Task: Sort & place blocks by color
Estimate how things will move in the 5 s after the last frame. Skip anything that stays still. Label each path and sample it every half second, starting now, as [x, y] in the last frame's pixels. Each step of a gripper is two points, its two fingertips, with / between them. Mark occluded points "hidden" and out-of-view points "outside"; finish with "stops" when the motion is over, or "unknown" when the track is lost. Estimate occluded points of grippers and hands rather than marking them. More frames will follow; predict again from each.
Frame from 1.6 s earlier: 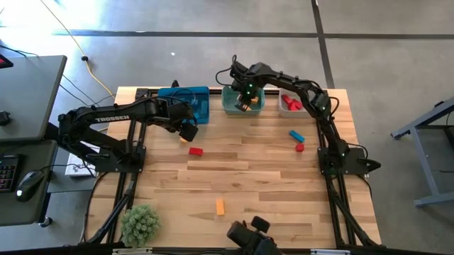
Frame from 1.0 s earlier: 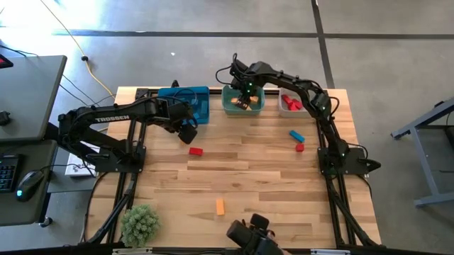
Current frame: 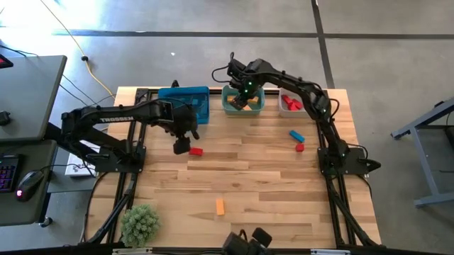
red rectangular block: [196, 152] [196, 152] [196, 152] [197, 153] [198, 153] [203, 145] [214, 130] [223, 124] [227, 122] [229, 119] [230, 115]
robot's left gripper: [188, 131]/[190, 142] [194, 142]/[192, 153] [197, 147]/[195, 157] [195, 147]/[192, 157] [194, 151]/[193, 155] [199, 145]/[199, 149] [212, 130]/[213, 134] [221, 123]/[222, 127] [225, 119]/[226, 124] [226, 115]/[228, 120] [226, 111]/[228, 116]
robot's right gripper: [240, 106]/[246, 100] [240, 105]/[246, 100] [238, 107]/[245, 102] [238, 110]/[244, 104] [238, 110]/[244, 104] [239, 109]/[244, 104] [230, 113]/[235, 109] [226, 121]/[232, 116] [226, 121]/[231, 118] [227, 119]/[230, 117] [229, 117]/[230, 116]

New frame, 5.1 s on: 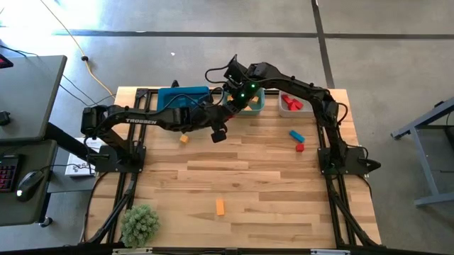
red rectangular block: [231, 115] [247, 106] [263, 97] [279, 92] [288, 99] [287, 105] stops
robot's left gripper: [226, 110]/[228, 116] [226, 109]/[230, 118] [223, 105]/[228, 114] [220, 102]/[226, 109] [218, 99]/[224, 106] [215, 101]/[221, 108] [208, 108]/[215, 114] [193, 124]/[201, 127] [184, 132]/[192, 135] [179, 136]/[187, 139] [180, 137]/[188, 141]
robot's right gripper: [229, 116]/[230, 116] [239, 112]/[240, 111] [263, 100]/[264, 99] [285, 87]/[286, 86] [290, 95]/[292, 94] [298, 102]/[300, 101] [295, 102]/[301, 100] [291, 105]/[297, 103] [290, 103]/[296, 101] [282, 90]/[288, 88] [279, 88]/[285, 86]

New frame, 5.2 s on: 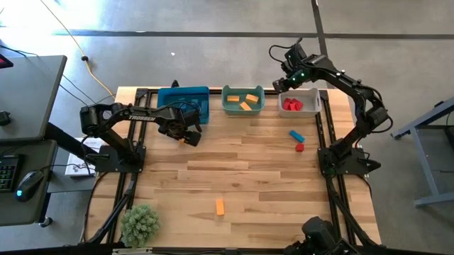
orange cube: [184, 139] hidden hidden hidden [226, 91] [228, 89] [230, 95] [234, 104] [239, 105] stops
robot's left gripper: [180, 138]/[188, 141] [184, 137]/[188, 139] [201, 137]/[204, 138] [222, 114]/[225, 115] [224, 89]/[226, 90] [223, 84]/[226, 86] [229, 94]/[232, 97] [228, 97]/[231, 102] [226, 88]/[230, 94] [221, 86]/[225, 92] [222, 89]/[226, 95]
robot's right gripper: [279, 89]/[285, 86] [279, 89]/[285, 86] [280, 89]/[285, 87] [279, 89]/[285, 86] [278, 87]/[284, 85] [277, 85]/[284, 84] [278, 84]/[285, 84] [274, 94]/[280, 93] [273, 116]/[279, 113] [288, 136]/[293, 131] [297, 141]/[301, 136]

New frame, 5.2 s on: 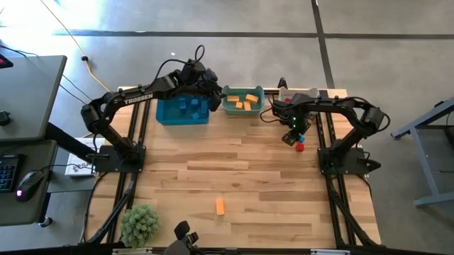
blue rectangular block: [297, 136] [297, 136] hidden [279, 126] [261, 117] [248, 114] [242, 112] hidden hidden hidden hidden
robot's left gripper: [223, 89]/[226, 96] [223, 91]/[227, 97] [223, 92]/[227, 97] [224, 95]/[229, 97] [228, 103]/[233, 104] [230, 109]/[235, 109] [233, 112]/[239, 111] [237, 113]/[242, 112] [241, 110]/[244, 109] stops
robot's right gripper: [298, 140]/[302, 135] [299, 143]/[303, 138] [300, 142]/[302, 141] [289, 136]/[290, 134] [267, 124]/[268, 121] [256, 120]/[256, 117] [250, 114]/[250, 110] stops

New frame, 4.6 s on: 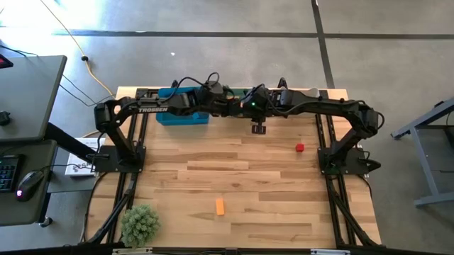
blue rectangular block: hidden hidden hidden [235, 108] hidden hidden hidden [203, 106] stops
robot's left gripper: [242, 111]/[245, 111] [242, 111]/[245, 111] [242, 111]/[243, 111] [228, 106]/[229, 107] [202, 103]/[203, 104] [192, 95]/[194, 97] [189, 92]/[193, 96] [190, 93]/[193, 96] [192, 94]/[195, 97] stops
robot's right gripper: [250, 114]/[250, 110] [250, 114]/[250, 111] [250, 115]/[251, 110] [252, 118]/[255, 111] [251, 129]/[257, 124] [266, 132]/[273, 128] [282, 132]/[290, 128] [290, 131]/[298, 128] [297, 143]/[305, 141] [297, 149]/[304, 148] [299, 149]/[303, 148]

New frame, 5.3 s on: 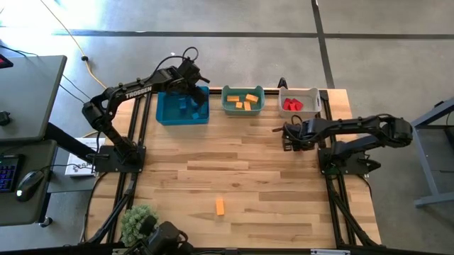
robot's left gripper: [195, 90]/[199, 93] [197, 89]/[201, 92] [199, 90]/[203, 92] [203, 87]/[207, 89] [205, 89]/[210, 91] [212, 99]/[219, 100] [221, 117]/[227, 119] [226, 146]/[232, 149] [225, 165]/[231, 168] [221, 177]/[229, 178] [219, 185]/[226, 185]
robot's right gripper: [297, 148]/[302, 147] [290, 116]/[295, 116] [295, 95]/[300, 94] [293, 105]/[297, 104] [292, 104]/[299, 100] [292, 98]/[299, 94] [289, 100]/[296, 98] [284, 116]/[290, 113] [277, 127]/[283, 123] stops

